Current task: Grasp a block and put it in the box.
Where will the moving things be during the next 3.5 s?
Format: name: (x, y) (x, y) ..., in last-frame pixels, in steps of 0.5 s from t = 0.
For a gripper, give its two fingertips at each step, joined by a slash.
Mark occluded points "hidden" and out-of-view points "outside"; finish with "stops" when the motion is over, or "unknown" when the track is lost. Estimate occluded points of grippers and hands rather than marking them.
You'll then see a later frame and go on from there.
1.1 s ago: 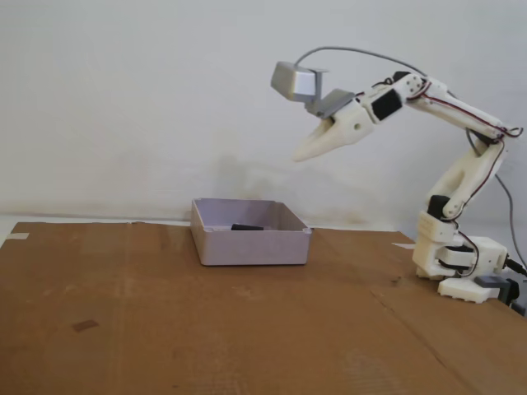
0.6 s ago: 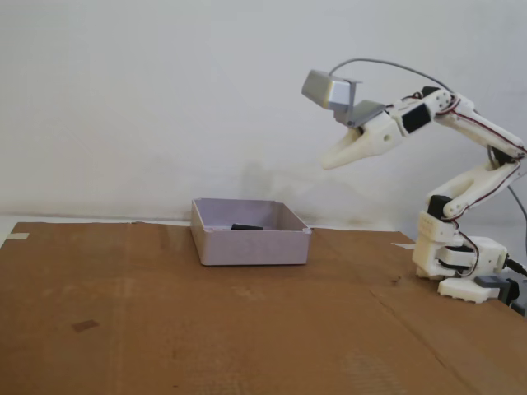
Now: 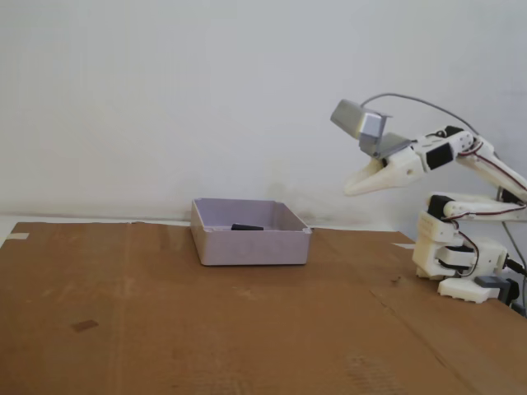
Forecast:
gripper: (341, 185)/(341, 185) (342, 214)/(342, 214) (342, 239)/(342, 239) (346, 252)/(346, 252) (369, 275)/(369, 275) stops

